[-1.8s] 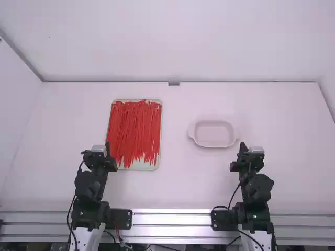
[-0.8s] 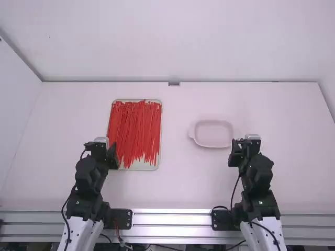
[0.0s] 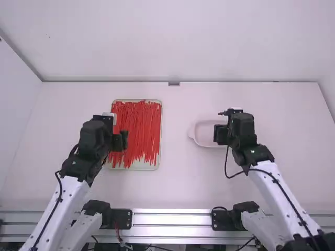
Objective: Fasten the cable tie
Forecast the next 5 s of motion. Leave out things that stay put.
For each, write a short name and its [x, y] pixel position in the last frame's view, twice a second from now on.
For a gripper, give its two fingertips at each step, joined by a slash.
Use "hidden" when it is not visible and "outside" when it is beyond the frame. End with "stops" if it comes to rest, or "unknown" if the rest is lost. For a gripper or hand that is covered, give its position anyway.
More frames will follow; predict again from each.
robot's left gripper: [110, 132]/[127, 132] [117, 132]/[138, 133] [123, 128]/[144, 131] [122, 119]/[143, 120] [131, 107]/[151, 108] [136, 108]/[149, 109] [137, 108]/[144, 109] [137, 112]/[144, 112] stops
robot's right gripper: [216, 127]/[234, 126] [205, 132]/[227, 129] [204, 129]/[227, 128] [201, 122]/[223, 121] [199, 124]/[221, 122] [199, 124]/[222, 121] [200, 125]/[222, 122] [200, 127]/[222, 124] stops

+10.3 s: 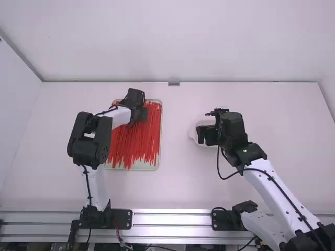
red cable tie: [134, 134] [134, 134] [131, 127] [126, 131] [126, 143] [142, 138] [157, 133] [172, 128] [175, 128] [177, 128] [187, 123]
robot's left gripper: [140, 114]/[142, 114] [140, 114]/[141, 114] [136, 94]/[137, 94] [125, 99]/[126, 99] [120, 115]/[121, 115] [138, 106]/[139, 107] [153, 97]/[154, 98] [168, 97]/[169, 98] [172, 97]/[172, 97] [172, 97]/[173, 97] [166, 93]/[181, 99]
robot's right gripper: [197, 128]/[220, 125] [197, 128]/[219, 125] [197, 128]/[219, 125] [195, 129]/[217, 125] [184, 134]/[202, 124] [180, 137]/[195, 122] [169, 136]/[183, 118] [168, 129]/[183, 113] [169, 128]/[176, 120] [174, 124]/[174, 124] [182, 119]/[182, 119]

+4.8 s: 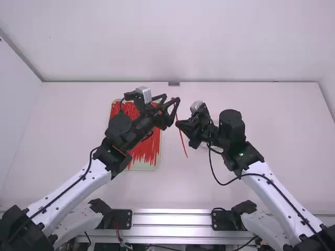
red cable tie: [180, 128] [198, 115] [201, 107] [195, 102] [186, 101] [178, 106] [173, 110] [173, 111] [172, 104] [173, 94] [179, 87]
robot's left gripper: [167, 95]/[179, 99] [164, 91]/[184, 102] [173, 84]/[189, 108] [162, 78]/[174, 102] [164, 82]/[172, 109] [165, 82]/[171, 107] [172, 94]/[173, 101] [172, 97]/[172, 97] [170, 90]/[170, 90] [170, 70]/[170, 70] [183, 62]/[183, 62]
robot's right gripper: [177, 122]/[177, 122] [193, 112]/[193, 112] [206, 104]/[206, 104] [199, 104]/[199, 104] [182, 98]/[182, 98] [174, 107]/[174, 107] [171, 109]/[171, 109] [171, 110]/[171, 110] [176, 123]/[175, 98] [180, 128]/[178, 104] [180, 130]/[178, 105]

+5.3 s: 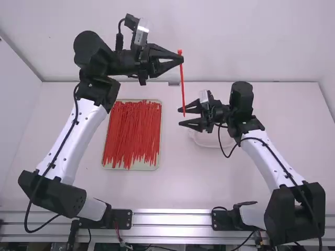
red cable tie: [182, 83] [182, 85] [189, 79] [210, 58] [234, 33] [256, 25] [275, 32] [252, 35] [211, 37] [182, 45] [170, 50]
robot's left gripper: [182, 59]/[182, 59] [180, 60]/[180, 60] [178, 52]/[177, 73] [178, 58]/[178, 79] [178, 59]/[178, 80] [178, 58]/[178, 80] [175, 51]/[180, 70] [168, 41]/[179, 57] [162, 34]/[177, 46] [154, 26]/[172, 32] [153, 25]/[166, 27]
robot's right gripper: [179, 122]/[179, 110] [178, 117]/[178, 117] [179, 111]/[179, 111] [194, 93]/[194, 93] [216, 64]/[216, 64] [243, 55]/[243, 55] [257, 69]/[257, 69] [247, 76]/[247, 76] [212, 77]/[212, 77] [196, 81]/[196, 81] [183, 86]/[183, 86]

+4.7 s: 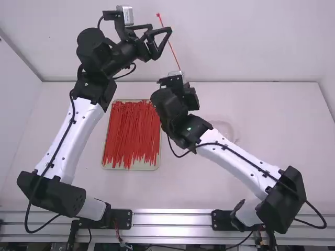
red cable tie: [172, 49] [169, 51] [166, 53] [163, 56] [163, 68] [164, 83] [166, 89] [173, 87] [183, 90] [185, 88] [186, 87]
robot's left gripper: [153, 25]/[171, 29] [154, 25]/[161, 26] [156, 25]/[156, 25] [156, 25]/[156, 25] [158, 33]/[158, 33] [170, 59]/[170, 59] [175, 64]/[175, 64] [182, 64]/[182, 64] [192, 66]/[192, 66] [192, 64]/[192, 67] [192, 63]/[192, 66]
robot's right gripper: [189, 83]/[189, 83] [185, 85]/[185, 85] [185, 85]/[185, 85] [173, 90]/[184, 87] [162, 108]/[187, 95] [192, 92]/[219, 79] [203, 93]/[221, 73] [196, 101]/[199, 75] [179, 104]/[179, 86] [177, 93]/[177, 93] [181, 91]/[181, 91]

